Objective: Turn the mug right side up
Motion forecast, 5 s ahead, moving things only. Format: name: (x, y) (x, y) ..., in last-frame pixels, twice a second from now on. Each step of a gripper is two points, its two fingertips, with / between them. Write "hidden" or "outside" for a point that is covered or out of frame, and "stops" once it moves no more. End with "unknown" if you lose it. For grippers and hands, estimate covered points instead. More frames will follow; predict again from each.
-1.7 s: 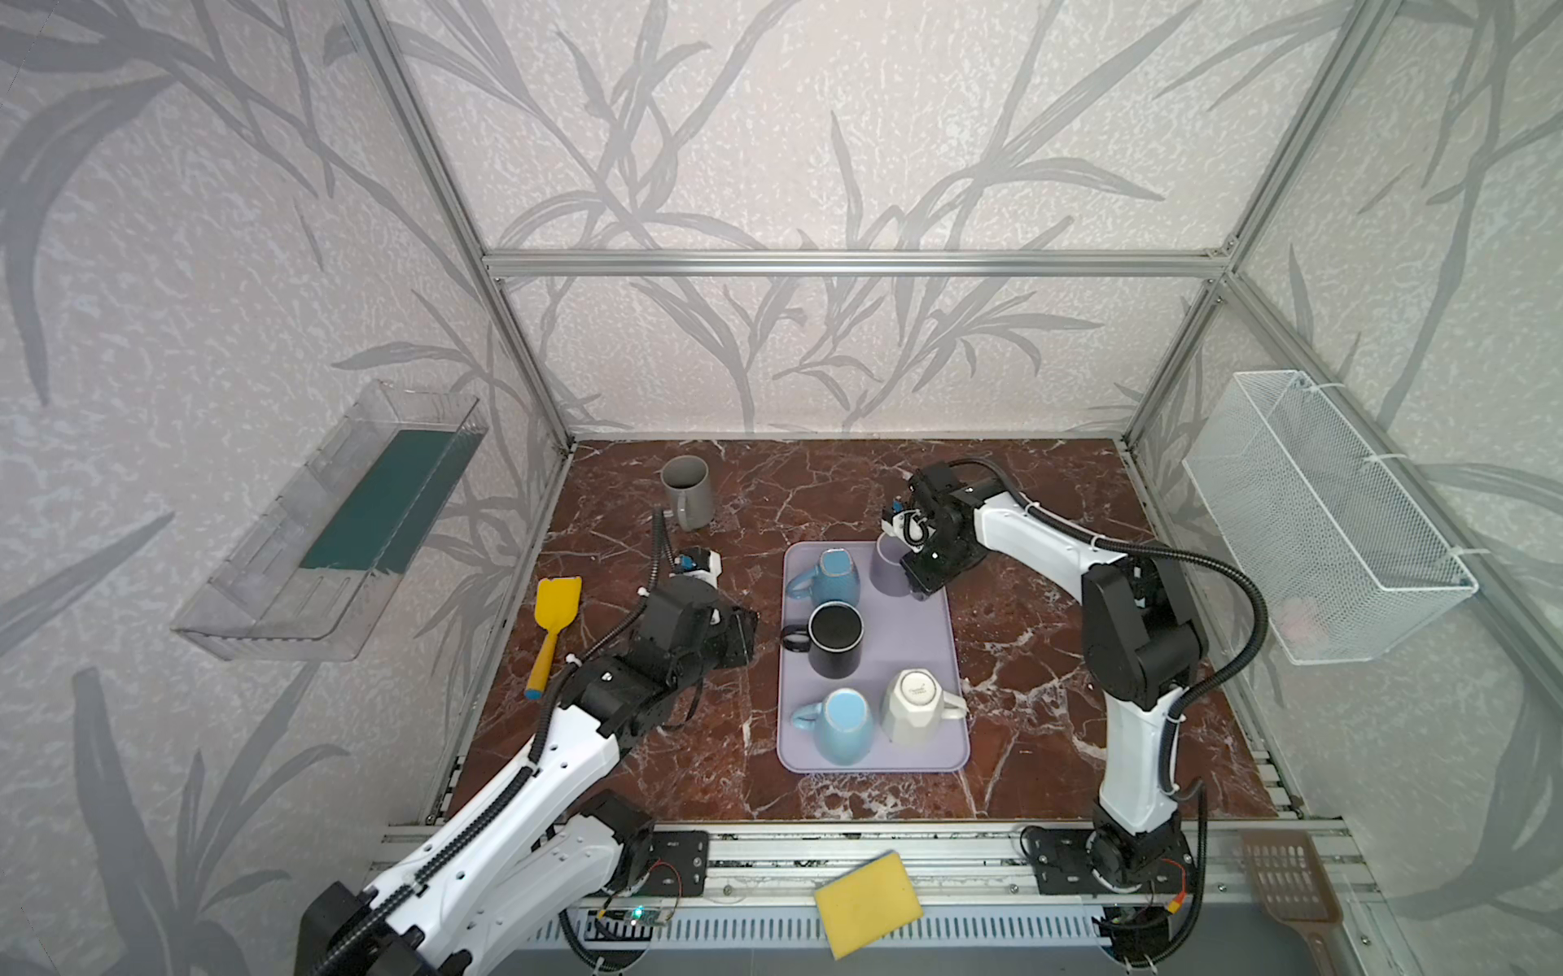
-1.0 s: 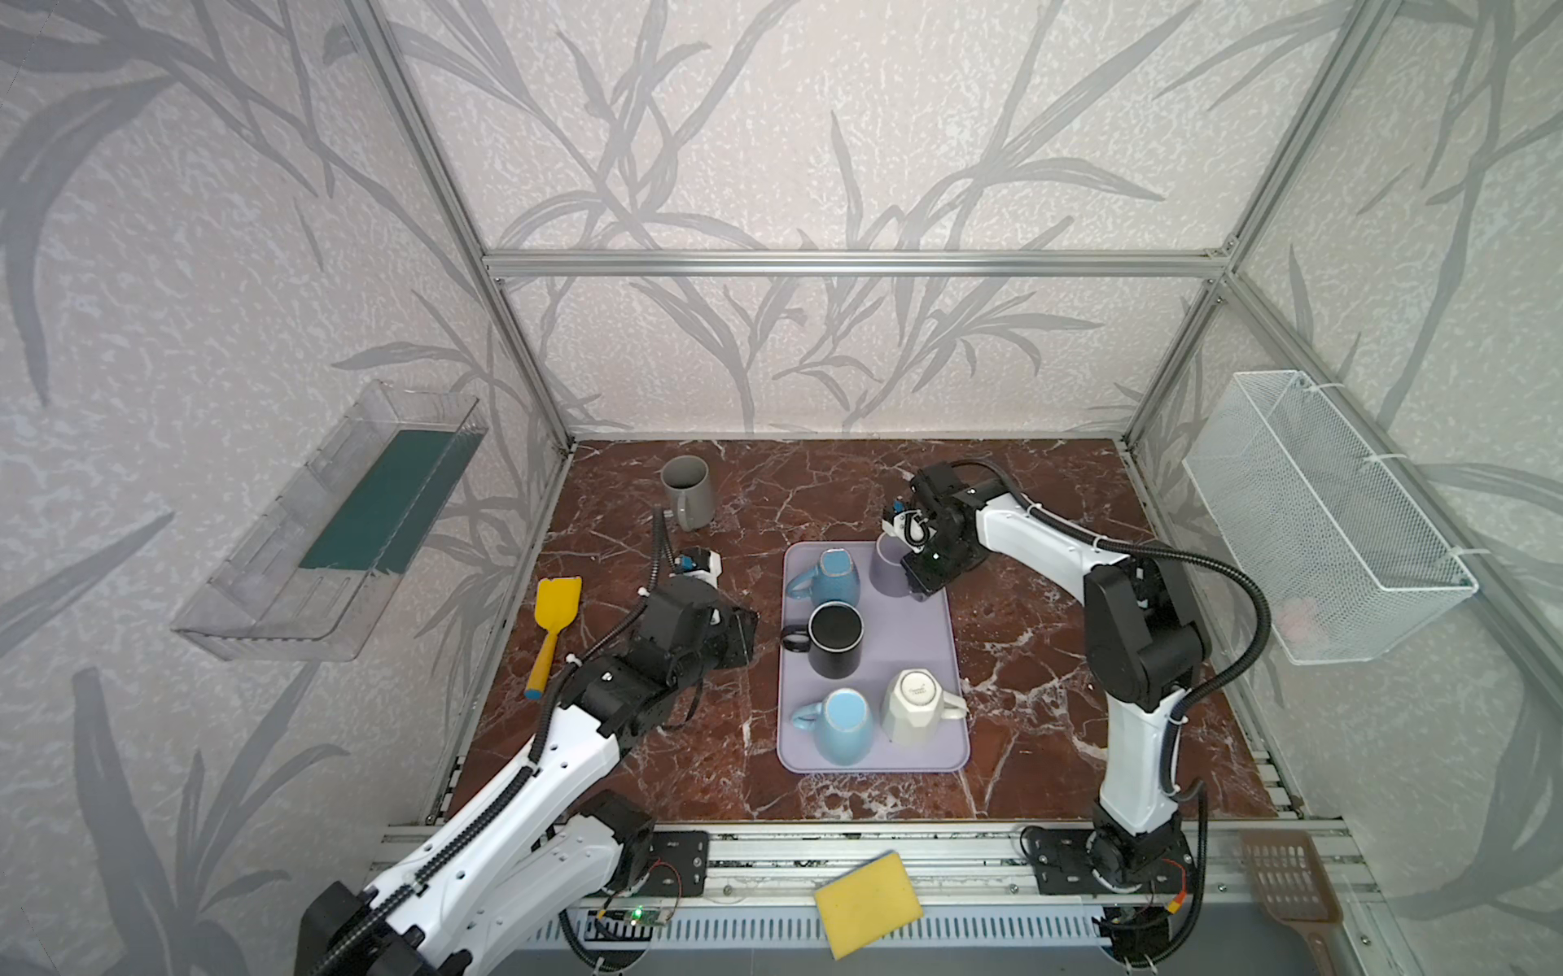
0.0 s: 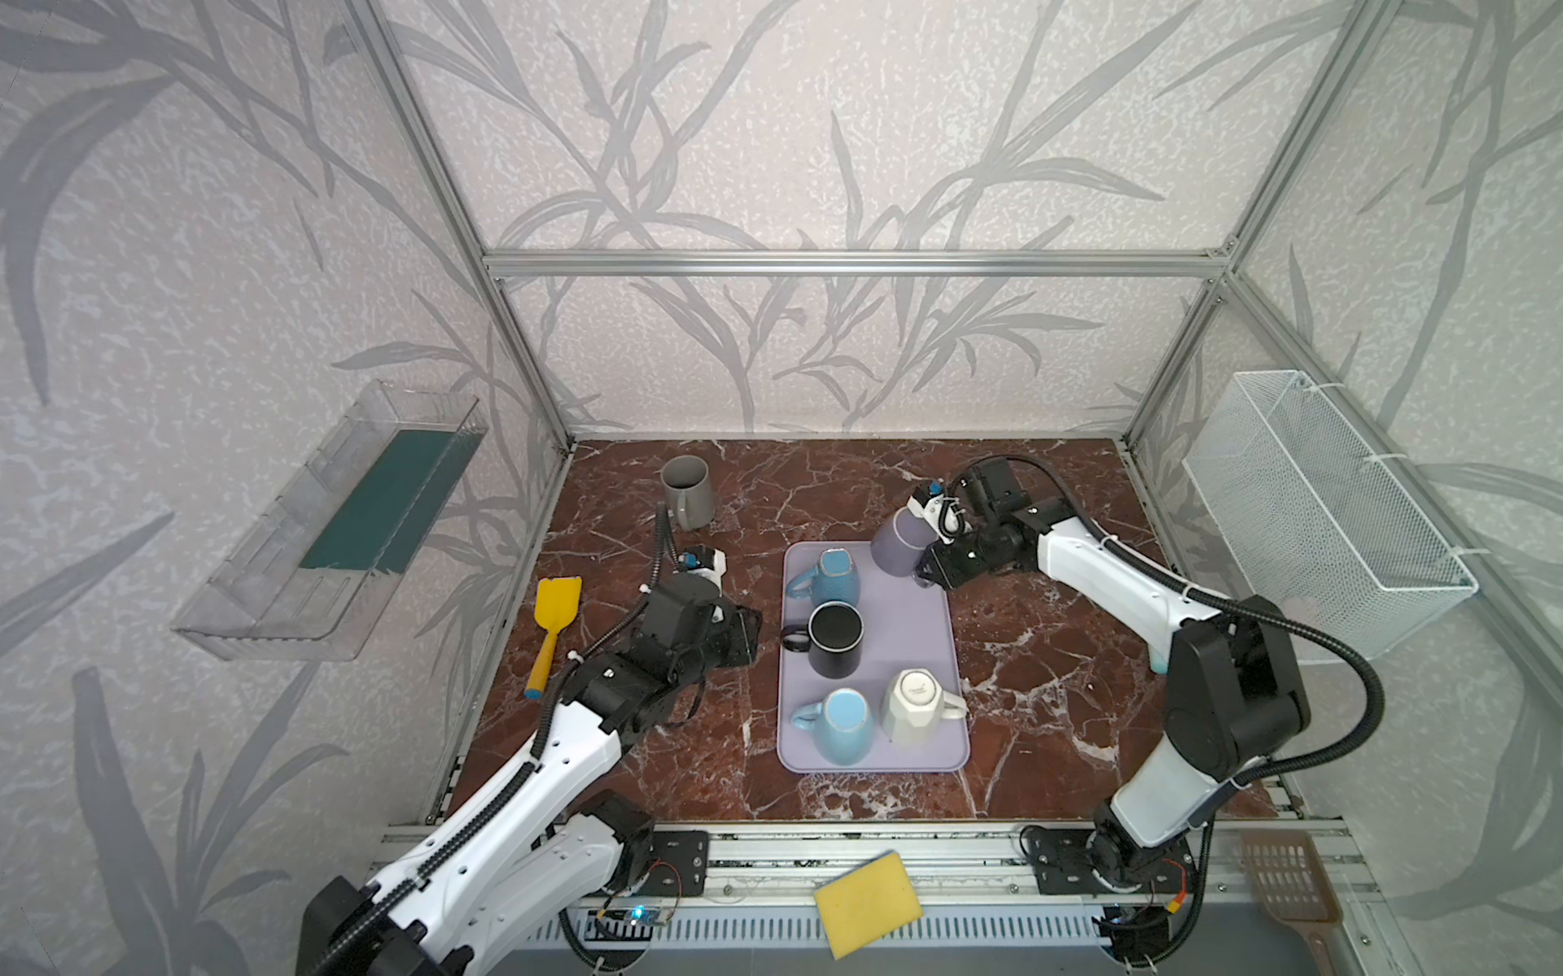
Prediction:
lavender mug: (904, 542) (894, 524) (885, 507) (877, 490) (883, 480) (878, 482) stops
robot's left gripper: (739, 619)/(761, 617) (754, 607)/(775, 605) (781, 593)/(800, 593) (810, 568)/(829, 570) (837, 551)/(850, 553) (854, 541)/(866, 543) (863, 533)/(873, 537) stops
robot's right gripper: (918, 572)/(926, 568) (908, 568)/(914, 564) (890, 557)/(894, 552) (885, 530)/(887, 526) (892, 523)/(892, 518) (885, 530)/(884, 525) stops

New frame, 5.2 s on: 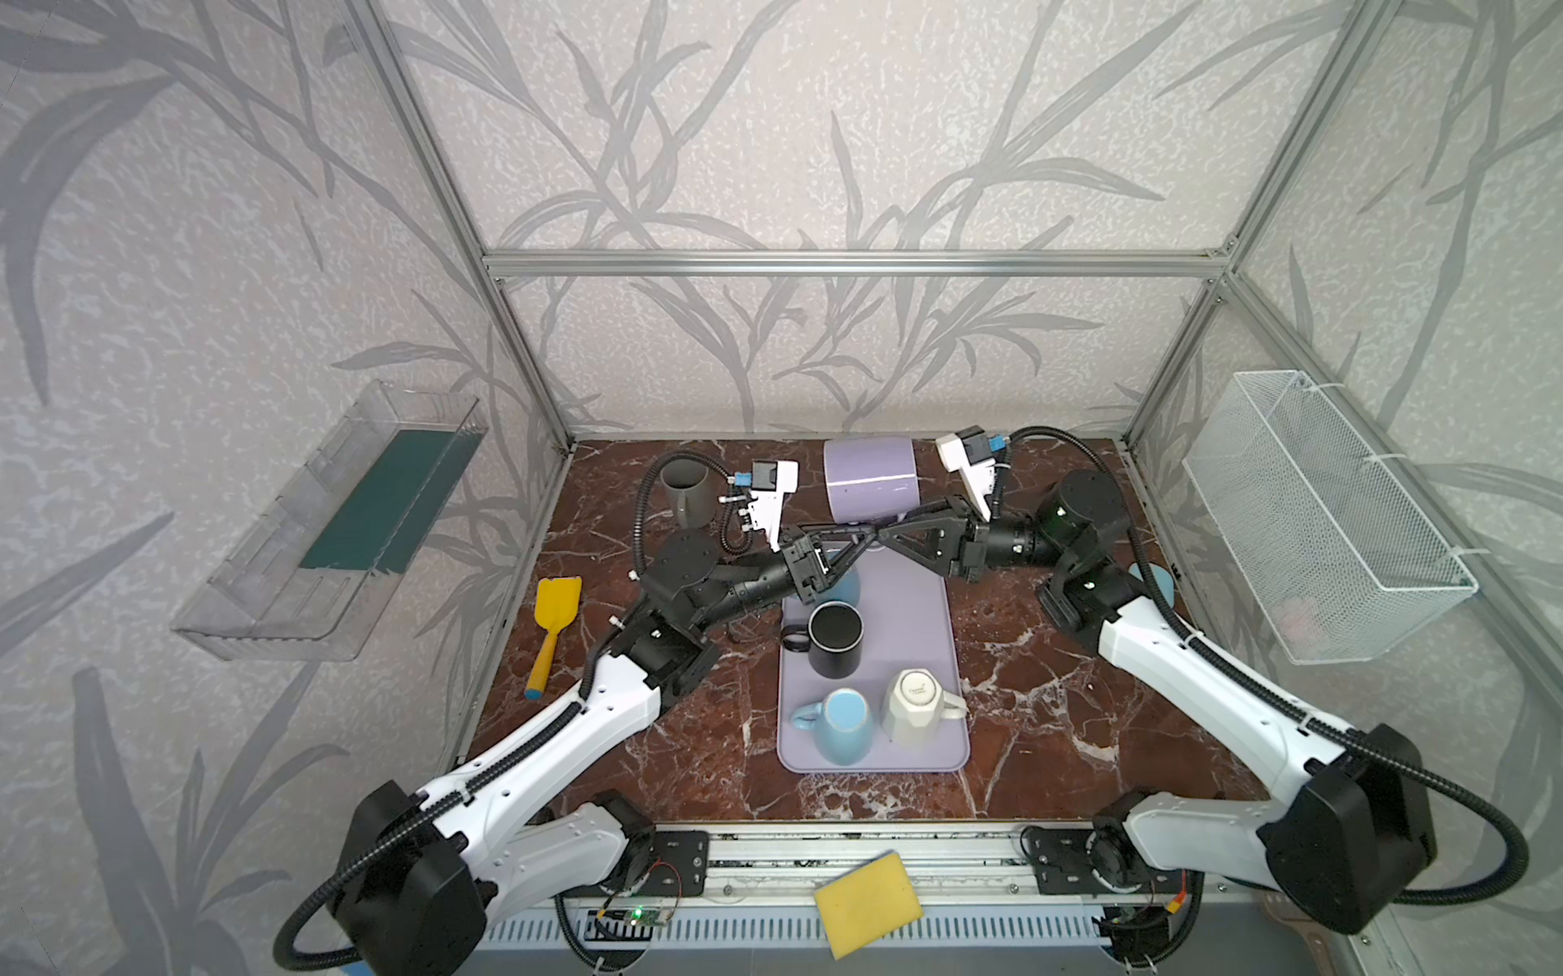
lavender mug: (869, 483) (867, 482) (862, 481) (837, 480) (811, 485) (794, 486) (784, 488) (762, 490) hidden hidden hidden
robot's left gripper: (869, 527)/(873, 528) (868, 526)/(871, 528) (861, 528)/(865, 529) (835, 523)/(839, 522) (807, 525)/(812, 523) (792, 522)/(797, 520) (782, 520)/(787, 517) (751, 519)/(758, 518) stops
robot's right gripper: (878, 535)/(875, 525) (876, 542)/(874, 528) (902, 548)/(903, 538) (920, 551)/(922, 543) (923, 553)/(926, 545) (930, 555)/(933, 548) stops

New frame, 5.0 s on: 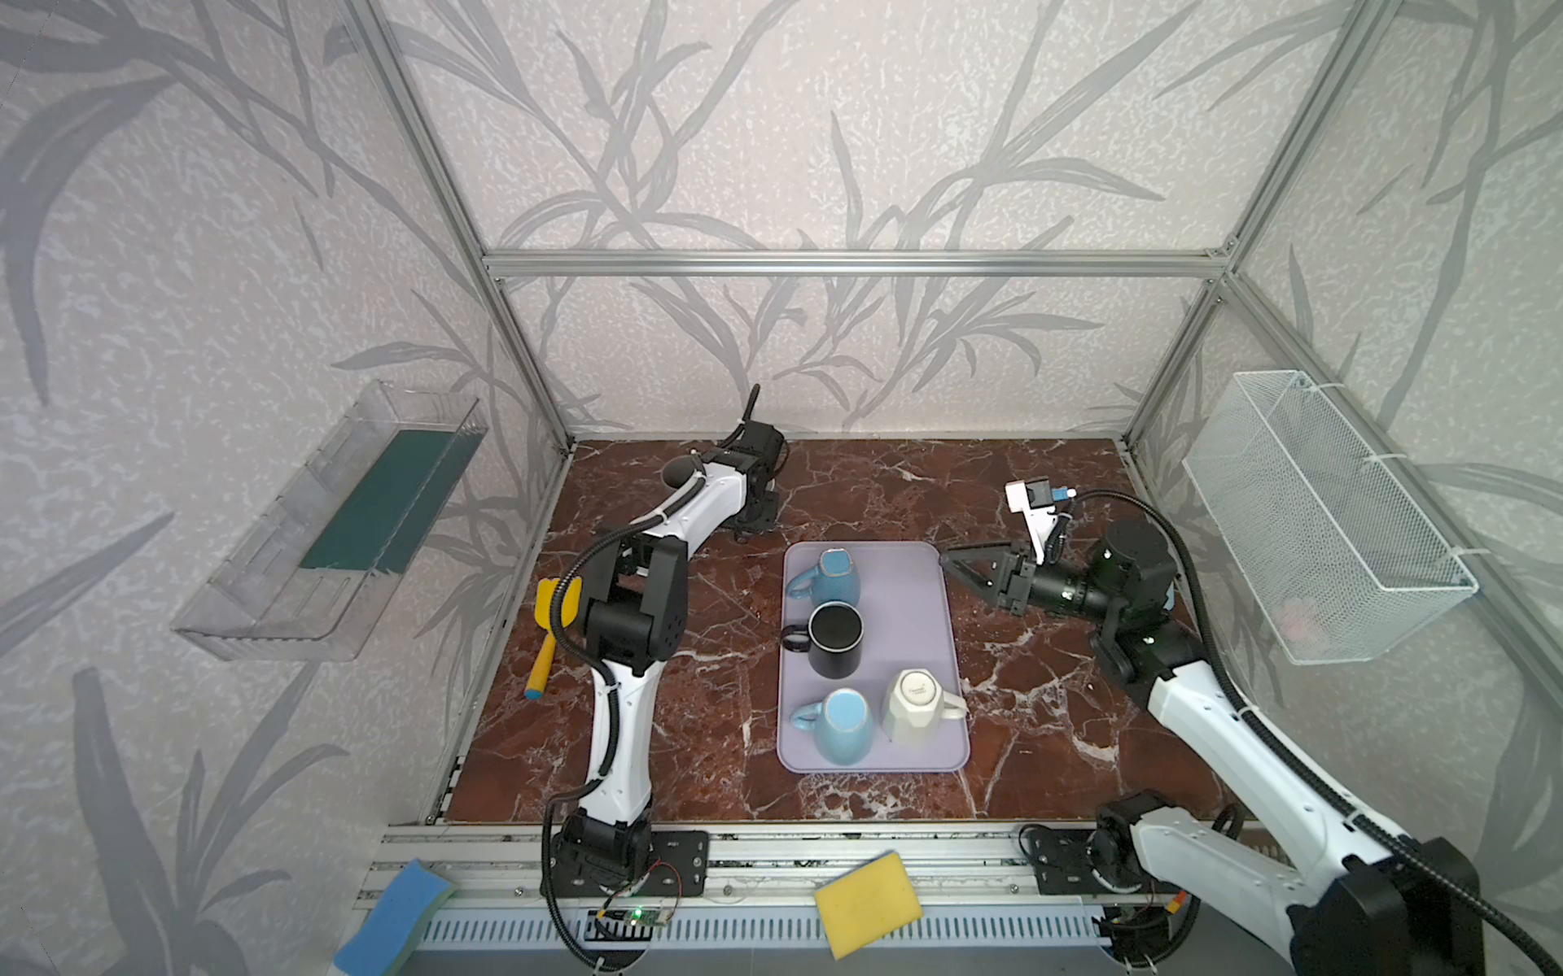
robot's left gripper: (744, 519)/(750, 521) (746, 519)/(752, 520) (746, 518)/(753, 519) (746, 519)/(753, 521) (741, 511)/(757, 514) (740, 501)/(759, 504) (732, 495)/(753, 496) (745, 542)/(766, 542) (753, 551)/(775, 550) stops
robot's right gripper: (941, 558)/(944, 552) (941, 559)/(944, 553) (941, 561)/(944, 556) (941, 562)/(945, 557) (941, 562)/(946, 557) (941, 575)/(947, 570) (949, 612)/(960, 606) (960, 681)/(976, 675) (958, 707)/(975, 698) (951, 713)/(976, 703) (936, 712)/(967, 693)

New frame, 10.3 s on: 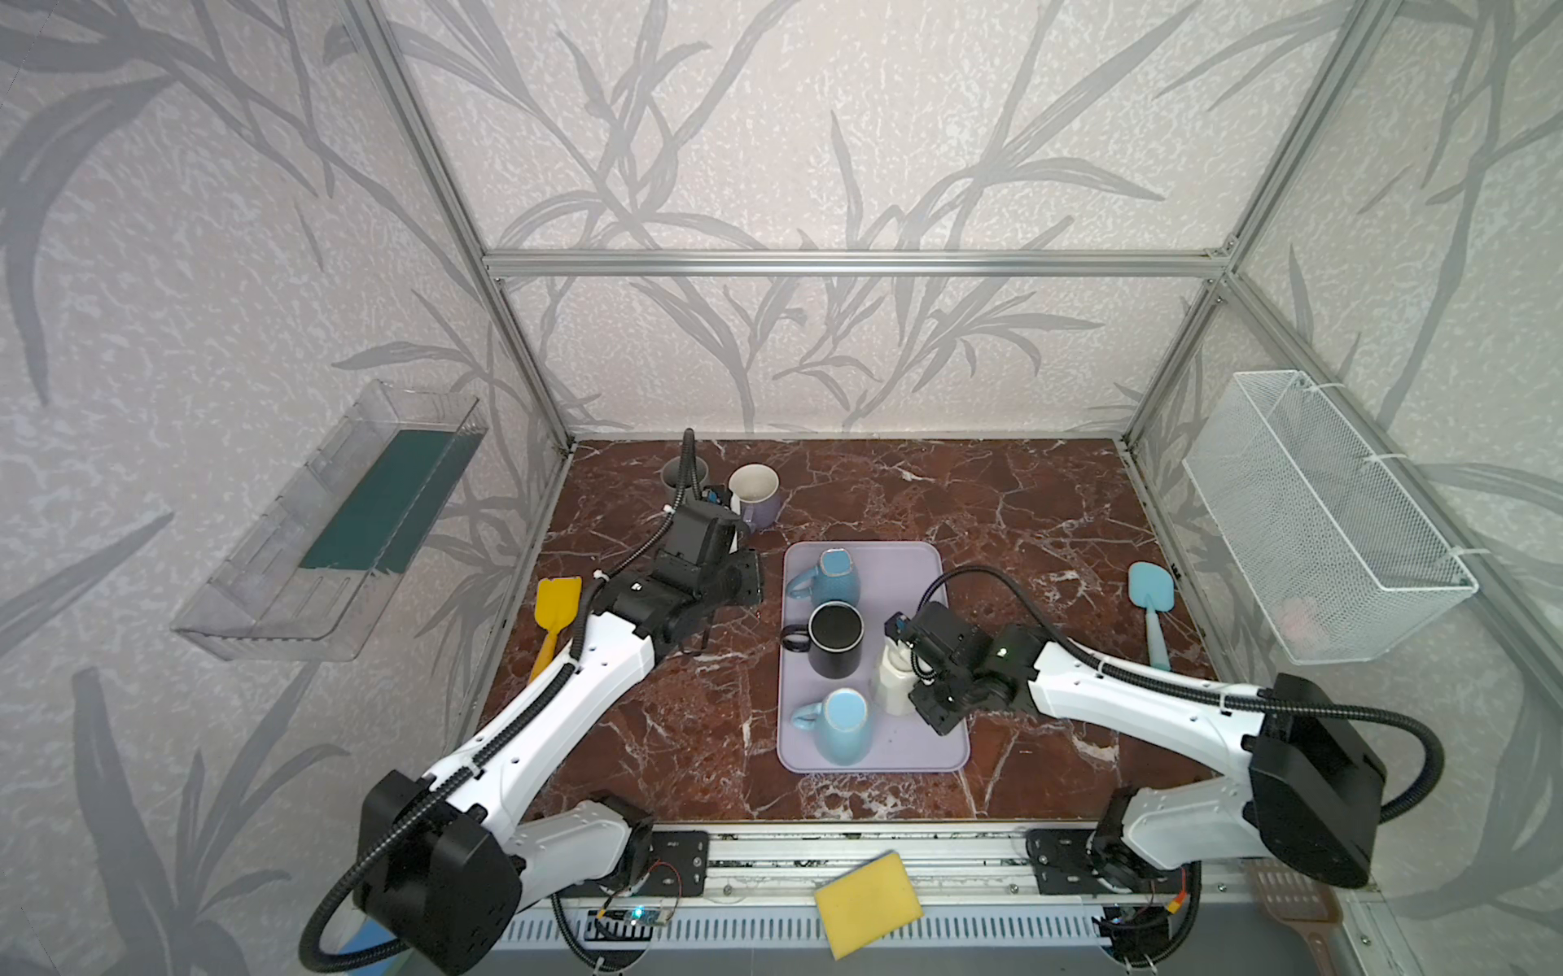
cream white mug: (901, 678) (903, 672) (910, 652) (916, 626) (918, 593) (921, 563) (921, 542) (921, 523) (918, 511) stops
robot's left gripper: (739, 566)/(761, 566) (737, 564)/(759, 563) (742, 569)/(763, 568) (755, 569)/(775, 567) (775, 566)/(795, 565) (788, 560)/(807, 560) (801, 561)/(821, 561) (839, 566)/(857, 568) (866, 560)/(880, 563) (876, 560)/(889, 564) (890, 557)/(901, 561)
robot's right gripper: (924, 703)/(932, 695) (926, 698)/(935, 690) (933, 684)/(941, 677) (930, 660)/(939, 655) (929, 629)/(937, 626) (925, 595)/(932, 594) (926, 571)/(932, 570) (921, 558)/(925, 557) (918, 550)/(920, 548) stops

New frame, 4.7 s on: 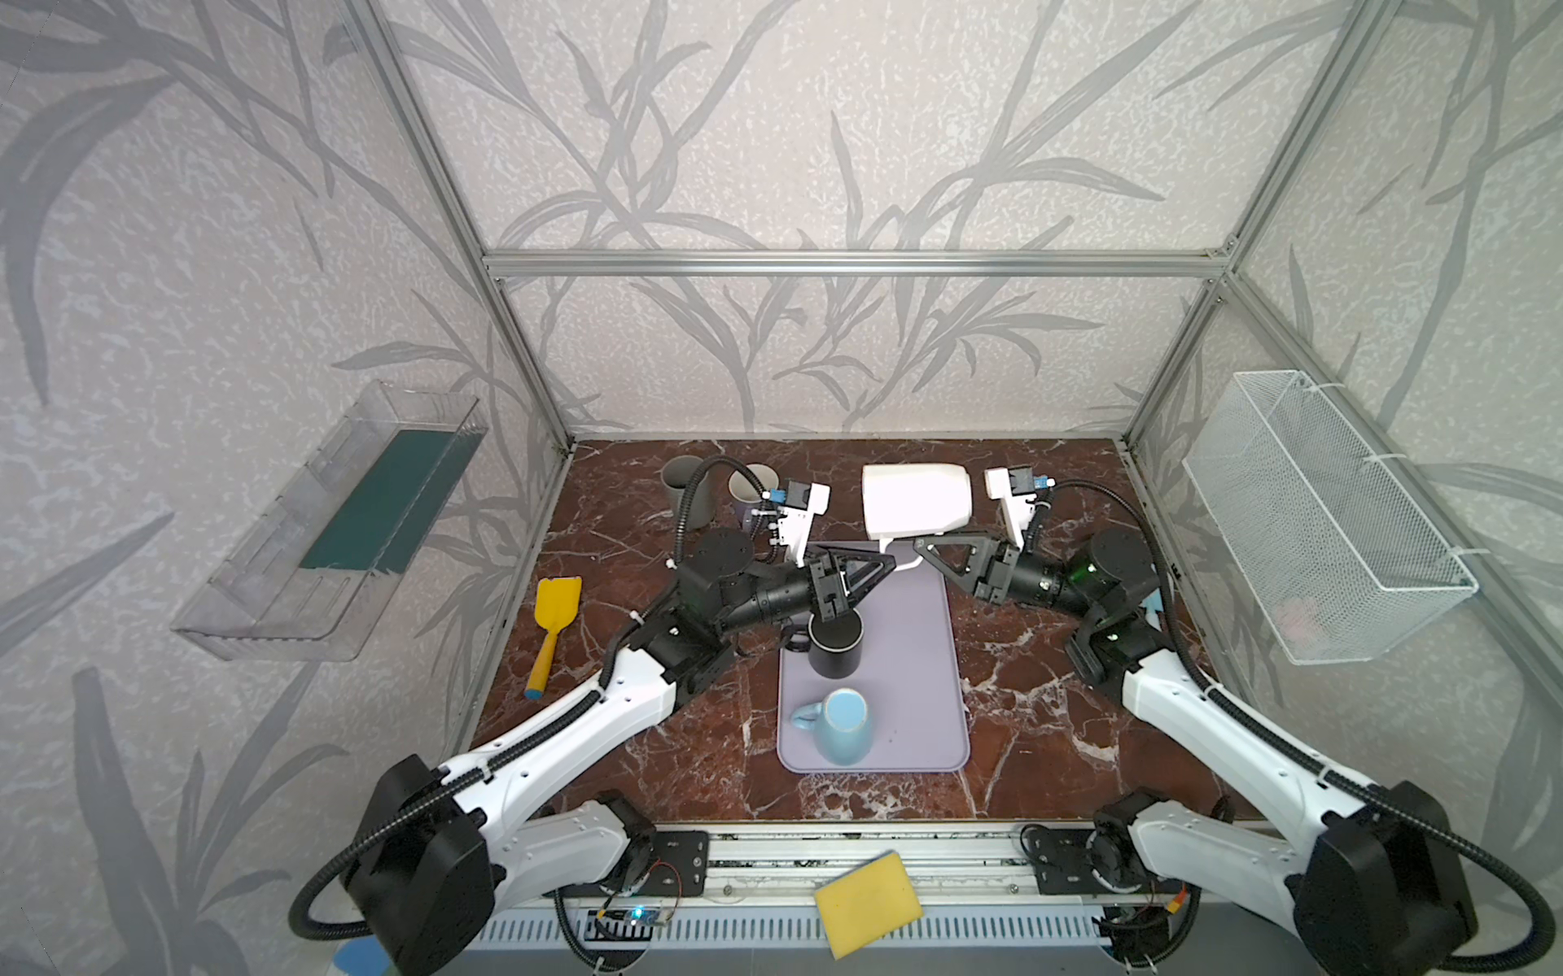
cream white mug: (916, 500) (906, 505) (906, 503) (906, 501) (900, 506) (896, 509) (891, 512) (883, 517) (868, 513) (850, 498) (833, 484)
robot's left gripper: (882, 559)/(894, 563) (893, 555)/(903, 559) (896, 553)/(901, 556) (894, 550)/(897, 552) (887, 552)/(890, 554) (884, 555)/(887, 556) (879, 556)/(883, 557) (869, 561)/(873, 562) (857, 558)/(863, 558) (842, 540)/(848, 539) (828, 520)/(835, 519)
robot's right gripper: (916, 541)/(916, 538) (907, 545)/(907, 543) (905, 544)/(903, 541) (904, 544)/(902, 541) (901, 549)/(898, 542) (899, 555)/(898, 547) (898, 558)/(898, 551) (897, 567)/(900, 561) (908, 574)/(912, 567) (917, 583)/(921, 576) (924, 595)/(931, 587)

